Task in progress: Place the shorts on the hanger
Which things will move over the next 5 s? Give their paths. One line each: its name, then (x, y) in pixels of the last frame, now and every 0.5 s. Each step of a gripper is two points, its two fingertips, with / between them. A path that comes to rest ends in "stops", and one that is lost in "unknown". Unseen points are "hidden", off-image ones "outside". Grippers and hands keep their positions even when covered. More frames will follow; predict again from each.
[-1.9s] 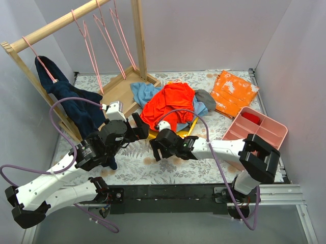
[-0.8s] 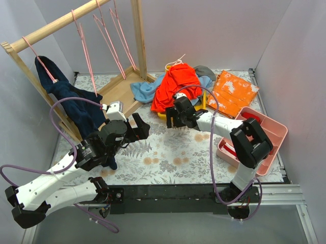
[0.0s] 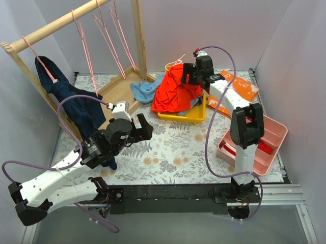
red-orange shorts: (176, 89) (178, 88) (171, 116) (165, 145) (165, 145) (165, 145) (164, 144) (174, 114) (175, 105) (166, 139) (166, 141)
robot's left gripper: (133, 129)/(152, 127) (136, 128)/(154, 126) (136, 124)/(155, 123) (147, 140)/(163, 141) (167, 141)/(182, 145) (164, 133)/(168, 134) (154, 131)/(155, 131) (143, 90)/(145, 90) (148, 111)/(152, 110) (134, 94)/(150, 94) (81, 53)/(99, 45)
robot's right gripper: (182, 80)/(195, 80) (192, 69)/(192, 69) (186, 77)/(186, 77) (182, 127)/(195, 124) (195, 133)/(207, 133) (195, 140)/(207, 140) (199, 139)/(199, 139) (220, 61)/(220, 61) (206, 89)/(206, 89) (195, 117)/(207, 115) (189, 117)/(200, 115)

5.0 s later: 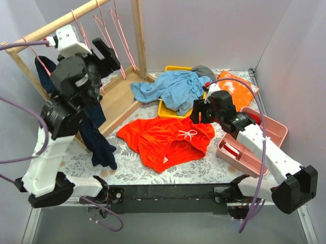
pink wire hanger: (89, 54) (89, 53) (91, 53) (85, 47) (87, 63) (128, 87) (151, 131) (153, 151) (154, 158) (161, 156) (166, 148)
robot's left gripper: (92, 57)/(112, 49) (77, 56)/(89, 50) (90, 56)/(93, 55) (86, 47)/(87, 47) (90, 65)/(91, 65) (103, 96)/(104, 97) (149, 123)/(150, 123) (147, 157)/(148, 158) (147, 163)/(147, 163) (154, 166)/(155, 166) (165, 154)/(166, 155)
robot's right gripper: (190, 116)/(202, 114) (188, 118)/(199, 115) (188, 118)/(199, 115) (189, 117)/(200, 114) (189, 117)/(200, 114) (197, 119)/(209, 117) (203, 139)/(213, 138) (198, 149)/(208, 147) (199, 150)/(207, 148) (202, 141)/(202, 141) (194, 125)/(194, 125)

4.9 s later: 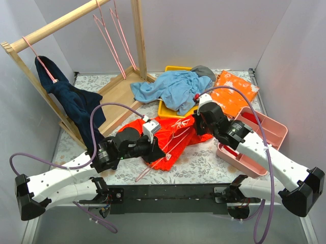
pink wire hanger: (166, 148) (167, 146) (166, 144) (166, 143) (169, 143) (170, 144) (172, 146) (177, 149) (183, 152) (187, 155) (187, 149)
robot's left gripper: (165, 154)/(166, 155) (169, 151)/(170, 152) (165, 145)/(166, 146) (167, 146)/(168, 146) (170, 147)/(170, 148) (170, 149)/(171, 149) (174, 152)/(175, 152) (181, 152)/(181, 153) (174, 146)/(182, 151) (165, 152)/(175, 155) (164, 154)/(167, 154)
robot's right gripper: (194, 125)/(194, 125) (177, 121)/(188, 116) (192, 129)/(205, 128) (194, 119)/(205, 123) (194, 121)/(202, 126) (197, 121)/(205, 127) (193, 124)/(199, 129) (195, 130)/(198, 132) (200, 134)/(200, 134) (201, 133)/(201, 133) (202, 128)/(202, 128)

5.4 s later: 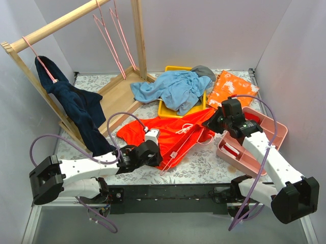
red-orange shorts: (167, 137) (167, 135) (167, 134) (183, 121) (185, 122) (181, 129) (180, 131) (181, 130) (182, 130) (181, 130) (174, 127)
pink wire hanger: (187, 144) (186, 138) (186, 136) (190, 114) (190, 113) (187, 123) (185, 126) (184, 125) (181, 122) (177, 114) (174, 107)
robot's left gripper: (161, 159)/(162, 159) (158, 163)/(159, 163) (160, 165)/(160, 165) (174, 135)/(175, 135) (166, 125)/(168, 126) (167, 138)/(178, 142) (157, 152)/(166, 157) (160, 151)/(167, 155) (167, 145)/(168, 146) (161, 136)/(162, 137) (156, 133)/(157, 134)
robot's right gripper: (204, 124)/(204, 124) (203, 114)/(203, 114) (206, 114)/(206, 114) (199, 91)/(199, 91) (200, 92)/(200, 92) (195, 116)/(195, 116) (195, 114)/(195, 114) (194, 114)/(194, 114) (188, 104)/(197, 111) (197, 103)/(207, 103) (193, 105)/(193, 105)

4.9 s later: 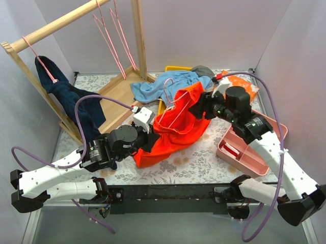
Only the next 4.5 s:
red-orange shorts: (175, 128) (172, 127) (169, 130) (153, 131) (136, 136) (122, 139) (110, 135) (110, 113) (106, 102) (102, 96)
pink wire hanger: (175, 107) (172, 105) (165, 106) (146, 102) (124, 101) (105, 102) (85, 97) (88, 75) (88, 64) (84, 58)
robot's left gripper: (158, 134)/(160, 135) (156, 133)/(158, 134) (147, 133)/(148, 134) (128, 133)/(130, 134) (111, 138)/(113, 139) (93, 137)/(94, 138) (87, 131)/(88, 131) (104, 103)/(106, 103) (104, 87)/(106, 86) (97, 78)/(99, 77)
robot's right gripper: (189, 108)/(198, 106) (202, 81)/(202, 81) (197, 85)/(216, 82) (200, 95)/(212, 97) (155, 120)/(165, 119) (139, 127)/(148, 125) (131, 121)/(140, 118) (126, 113)/(135, 109) (132, 119)/(141, 115) (138, 121)/(147, 116)

